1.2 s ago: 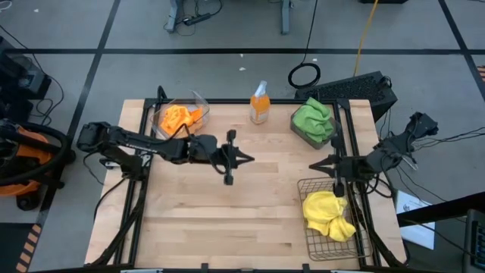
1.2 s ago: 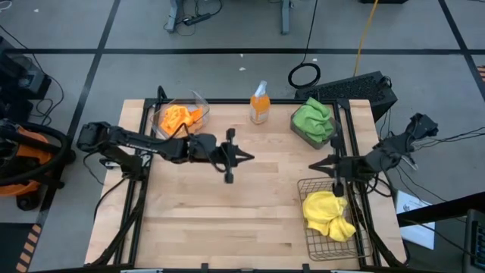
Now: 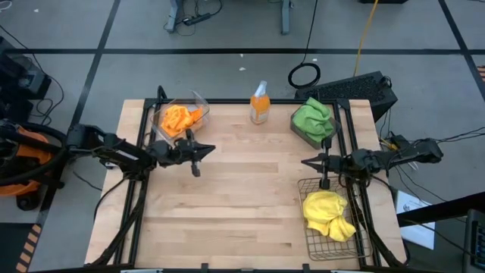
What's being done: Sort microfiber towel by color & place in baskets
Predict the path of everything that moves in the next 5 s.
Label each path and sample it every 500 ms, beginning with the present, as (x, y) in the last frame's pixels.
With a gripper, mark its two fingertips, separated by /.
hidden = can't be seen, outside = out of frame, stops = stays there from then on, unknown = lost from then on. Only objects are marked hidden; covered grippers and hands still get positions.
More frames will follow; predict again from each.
robot's left gripper: (216, 147)/(216, 148) (211, 154)/(211, 155) (208, 154)/(208, 154) (204, 155)/(204, 156) (201, 157)/(201, 157) (196, 156)/(196, 157) (190, 157)/(190, 157) (190, 160)/(190, 161) stops

